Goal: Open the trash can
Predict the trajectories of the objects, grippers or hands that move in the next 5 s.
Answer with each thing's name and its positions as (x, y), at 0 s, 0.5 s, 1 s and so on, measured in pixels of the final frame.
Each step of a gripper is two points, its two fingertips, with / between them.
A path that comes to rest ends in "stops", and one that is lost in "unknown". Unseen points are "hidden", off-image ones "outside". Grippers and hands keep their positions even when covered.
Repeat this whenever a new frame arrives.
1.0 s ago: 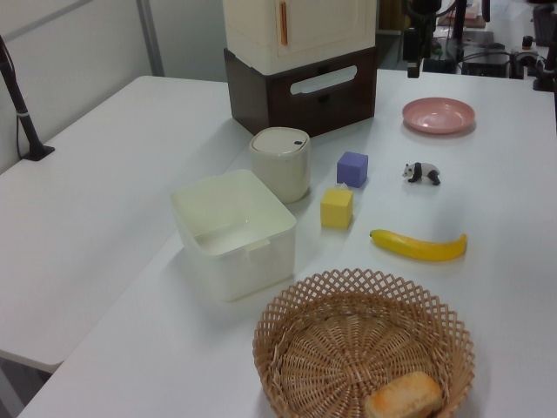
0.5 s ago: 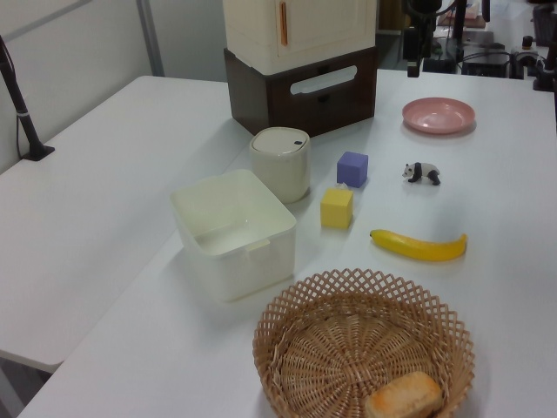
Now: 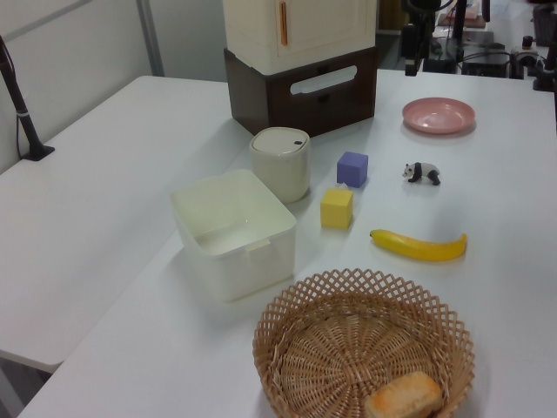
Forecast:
gripper: (423, 59)/(411, 76) (419, 57)/(406, 73) (419, 57)/(406, 72) (418, 58)/(406, 73) (413, 68)/(410, 73) (412, 71)/(411, 72) (412, 72)/(411, 72) (380, 78)/(380, 78) (341, 88)/(340, 88) (314, 114)/(314, 114) (299, 127)/(299, 127)

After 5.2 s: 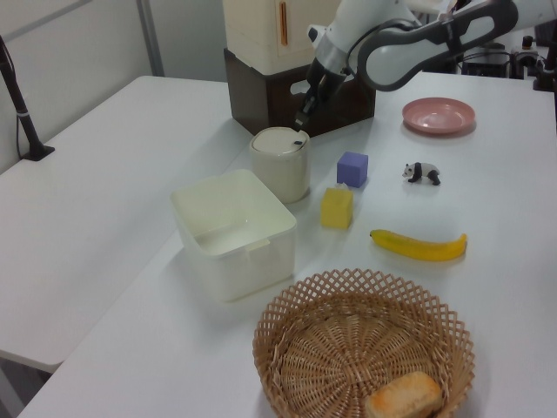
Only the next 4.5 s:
gripper: (295, 130)/(295, 130) (294, 141)/(294, 141) (292, 139)/(292, 139) (299, 123)/(299, 123) (334, 109)/(334, 109) (380, 87)/(380, 87) (404, 71)/(404, 72) (409, 68)/(408, 70) (412, 65)/(407, 74) (414, 56)/(405, 72)

